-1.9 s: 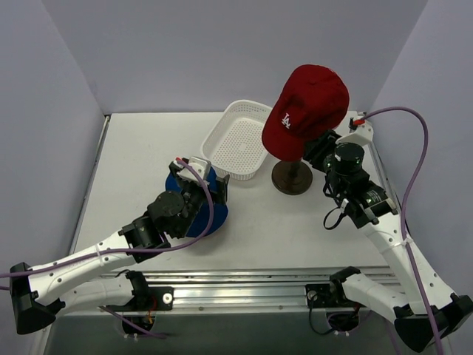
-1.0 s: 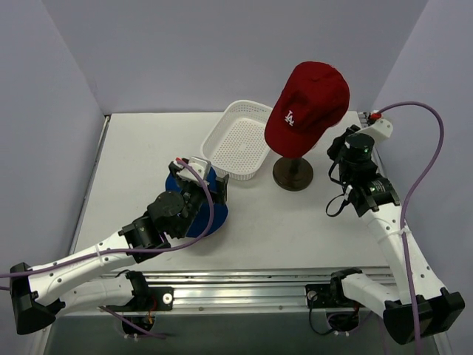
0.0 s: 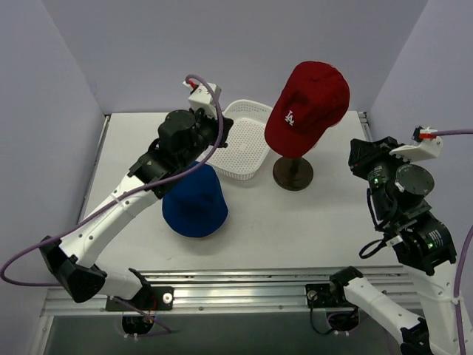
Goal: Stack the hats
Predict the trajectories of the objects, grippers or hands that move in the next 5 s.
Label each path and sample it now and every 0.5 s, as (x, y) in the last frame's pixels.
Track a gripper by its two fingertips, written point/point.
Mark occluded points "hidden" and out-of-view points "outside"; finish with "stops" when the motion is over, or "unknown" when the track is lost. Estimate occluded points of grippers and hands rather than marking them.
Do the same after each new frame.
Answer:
red LA baseball cap: (307, 109) (307, 109) (307, 109) (308, 110) (313, 115) (317, 119) (318, 120) (318, 120) (319, 119) (322, 118) (322, 118)
robot's left gripper: (233, 122)/(233, 122) (257, 126)/(257, 126) (265, 118)/(265, 118) (270, 124)/(270, 124) (280, 135)/(280, 135) (285, 143)/(285, 143) (253, 131)/(260, 134) (232, 124)/(256, 133) (240, 112)/(261, 120) (245, 120)/(265, 127) (228, 126)/(250, 135)
robot's right gripper: (352, 140)/(353, 140) (337, 148)/(339, 149) (338, 150)/(339, 151) (331, 148)/(332, 148) (341, 148)/(342, 149) (343, 151)/(344, 151) (341, 146)/(343, 147) (339, 94)/(356, 100) (320, 75)/(339, 81) (321, 74)/(340, 79) (327, 79)/(350, 85)

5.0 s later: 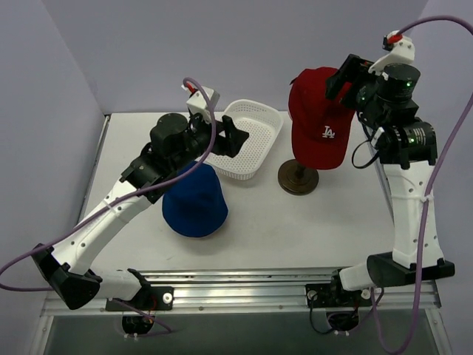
robot's left gripper: (227, 126)/(249, 134) (230, 156)/(249, 167) (235, 172)/(254, 188) (251, 109)/(267, 114) (284, 107)/(294, 111) (288, 106)/(296, 109) (289, 103)/(294, 105) (292, 103)/(292, 103) (288, 98)/(292, 99) (272, 94)/(282, 95) (275, 86)/(284, 86)
robot's right gripper: (328, 81)/(351, 87) (308, 122)/(329, 125) (306, 159)/(325, 159) (319, 165)/(338, 165) (326, 165)/(345, 166) (329, 165)/(348, 166) (329, 165)/(349, 166) (329, 165)/(349, 166) (330, 166)/(350, 167) (341, 139)/(360, 146) (372, 107)/(388, 117)

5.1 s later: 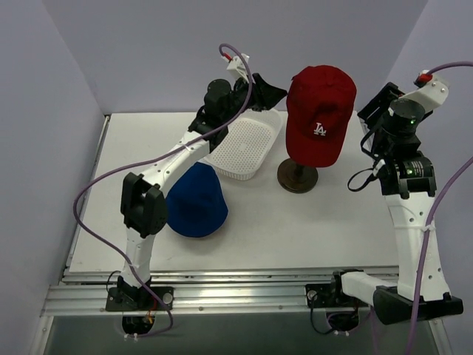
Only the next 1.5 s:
robot's left gripper: (277, 91)/(287, 91) (279, 107)/(289, 107) (230, 111)/(254, 115) (250, 184)/(269, 202)
robot's right gripper: (374, 102)/(390, 112) (364, 101)/(380, 110) (327, 126)/(351, 132) (323, 163)/(349, 166)

